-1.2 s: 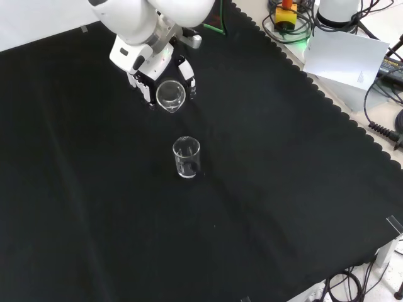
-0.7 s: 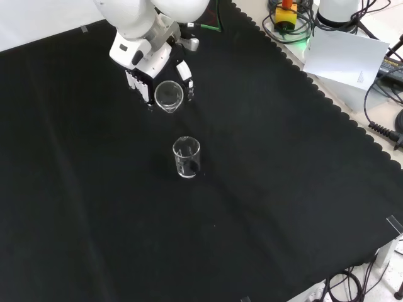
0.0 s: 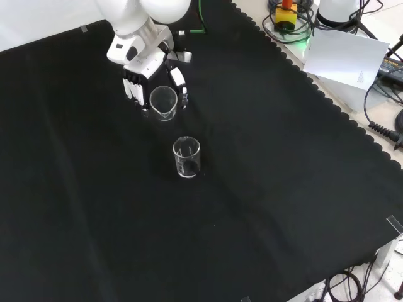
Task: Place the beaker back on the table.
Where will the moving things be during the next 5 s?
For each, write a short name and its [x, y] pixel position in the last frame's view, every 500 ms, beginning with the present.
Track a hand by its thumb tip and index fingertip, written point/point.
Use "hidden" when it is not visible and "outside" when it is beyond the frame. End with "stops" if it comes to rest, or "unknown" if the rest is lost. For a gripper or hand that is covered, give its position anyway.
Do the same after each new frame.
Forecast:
clear glass beaker: [164, 103] [162, 111] [161, 118] [159, 123] [159, 126] [159, 128] [159, 128] [160, 128] [160, 128] [153, 132] [153, 132]
white and black robot hand: [184, 107]/[146, 115] [182, 114]/[145, 122] [180, 121]/[145, 129] [178, 125]/[144, 133] [178, 128]/[143, 135] [178, 130]/[143, 137] [177, 130]/[143, 137] [177, 129]/[144, 135] [178, 128]/[144, 133] [171, 127]/[133, 132] [173, 124]/[133, 129]

